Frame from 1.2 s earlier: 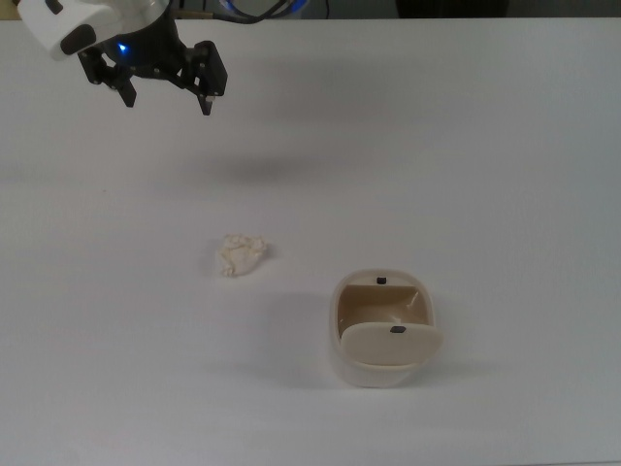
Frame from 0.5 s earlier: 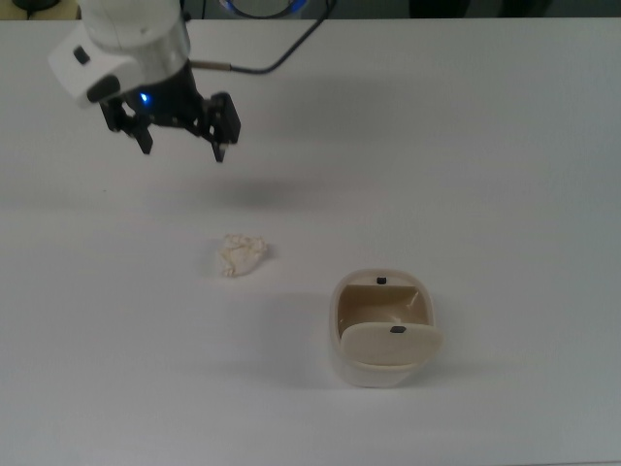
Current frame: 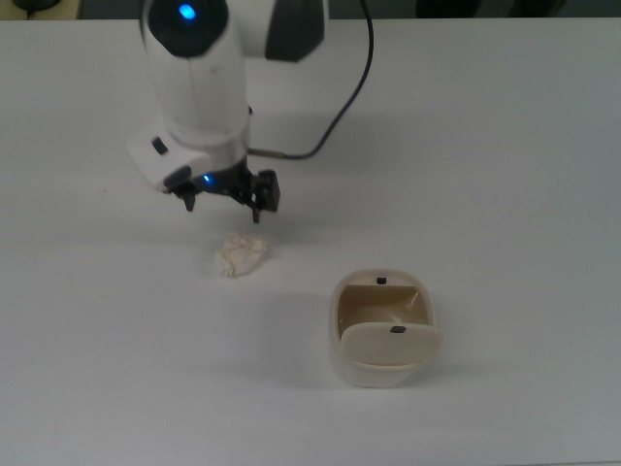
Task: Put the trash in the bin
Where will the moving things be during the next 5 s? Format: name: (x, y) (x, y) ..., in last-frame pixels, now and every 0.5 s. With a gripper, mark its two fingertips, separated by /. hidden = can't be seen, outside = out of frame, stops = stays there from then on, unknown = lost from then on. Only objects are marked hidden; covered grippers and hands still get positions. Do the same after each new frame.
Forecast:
crumpled white tissue: (242, 254) (235, 252) (234, 256) (240, 263) (269, 265) (314, 263) (370, 276) hidden hidden hidden hidden
gripper: (196, 209)/(256, 219) (204, 237)/(261, 249) (211, 248)/(261, 260) (229, 256)/(249, 261) (239, 253)/(248, 255) (302, 267)/(312, 270) (363, 278)/(372, 281) (347, 275)/(385, 289) (336, 261)/(398, 284) (269, 211)/(331, 231) (188, 154)/(254, 168)

